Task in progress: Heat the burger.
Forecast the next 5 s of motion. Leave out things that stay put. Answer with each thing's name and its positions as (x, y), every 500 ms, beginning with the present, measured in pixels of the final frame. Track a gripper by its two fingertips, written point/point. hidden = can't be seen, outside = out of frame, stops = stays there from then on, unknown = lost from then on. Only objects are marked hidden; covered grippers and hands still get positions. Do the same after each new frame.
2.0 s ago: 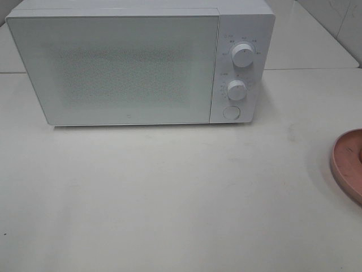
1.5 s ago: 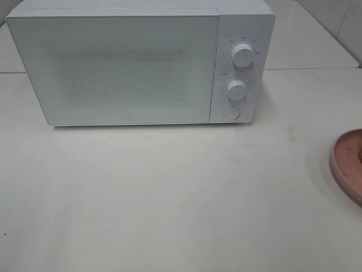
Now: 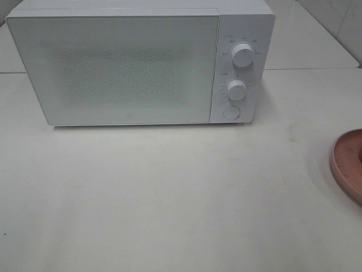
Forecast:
black robot gripper: outside outside outside (313, 75)/(317, 73) (287, 83)/(291, 81) (267, 95)/(272, 94) (250, 120)/(254, 119) (244, 124)/(248, 124) (251, 124)/(253, 126) (258, 135)/(259, 139) (256, 130)/(257, 134)

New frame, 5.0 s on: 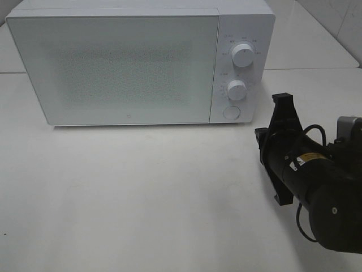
white microwave door: (121, 69) (121, 69) (121, 69) (121, 69) (121, 69) (121, 69) (121, 69) (121, 69) (111, 90) (89, 118) (64, 135)
black robot gripper: (256, 130)/(257, 134) (237, 132)/(238, 136) (235, 117)/(236, 121) (233, 113)/(233, 117) (232, 109)/(232, 113) (233, 109)/(234, 113) (230, 111)/(231, 115) (228, 109)/(229, 113) stops

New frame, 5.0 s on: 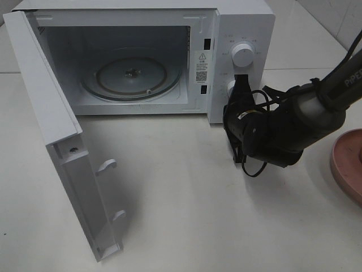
black robot gripper: (228, 108)/(228, 112) (224, 124)/(226, 125) (220, 141)/(223, 139) (229, 171)/(233, 169) (266, 186)/(283, 183) (297, 193)/(330, 187) (312, 183)/(341, 177) (326, 178)/(349, 170) (329, 192)/(349, 180) (329, 193)/(348, 182) (344, 194)/(353, 185)

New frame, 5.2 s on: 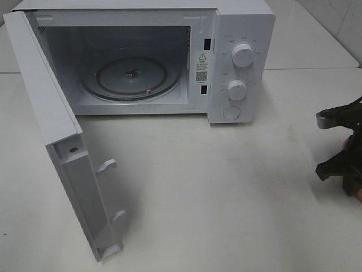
pink plate: (361, 169) (361, 169) (361, 166) hidden hidden hidden hidden (346, 159) (316, 153) (286, 146) (245, 142)
burger: hidden hidden hidden hidden hidden hidden hidden hidden (305, 118) (275, 116) (223, 117)
black robot gripper: (350, 194)/(355, 186) (352, 191)/(357, 184) (355, 191)/(359, 183) (357, 187)/(360, 181) (357, 183)/(361, 177) (355, 184)/(358, 177) (347, 181)/(350, 173) (339, 178)/(341, 169) (321, 167)/(321, 157) (299, 142)/(299, 130) (262, 133)/(261, 121)

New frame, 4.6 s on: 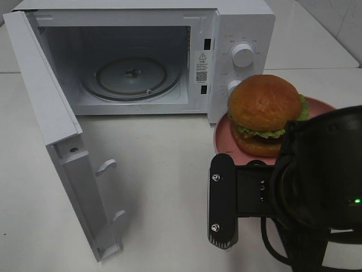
pink plate: (281, 144) (236, 142) (219, 147) (201, 144) (185, 137) (175, 133) (161, 125) (145, 113) (128, 100) (129, 88) (134, 78)
burger: (267, 116) (212, 118) (189, 127) (173, 124) (160, 119) (152, 116) (141, 107) (126, 93) (111, 79) (112, 68) (118, 60)
black robot gripper: (294, 136)/(294, 124) (254, 132)/(252, 121) (237, 136)/(235, 125) (220, 129)/(218, 118) (206, 115)/(203, 104) (198, 105)/(195, 94) (185, 95)/(183, 85) (168, 83)/(165, 73) (150, 71)/(148, 61) (148, 64)/(146, 54) (150, 59)/(149, 50)

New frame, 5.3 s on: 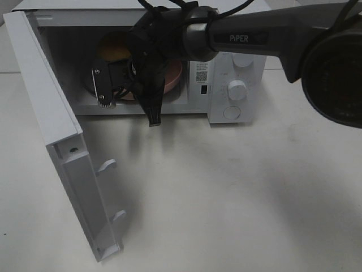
black robot gripper: (152, 57)/(151, 48) (153, 58)/(153, 45) (152, 73)/(152, 44) (159, 116)/(158, 41) (187, 127)/(196, 37) (224, 136)/(253, 38) (293, 155)/(320, 64) outside outside outside outside

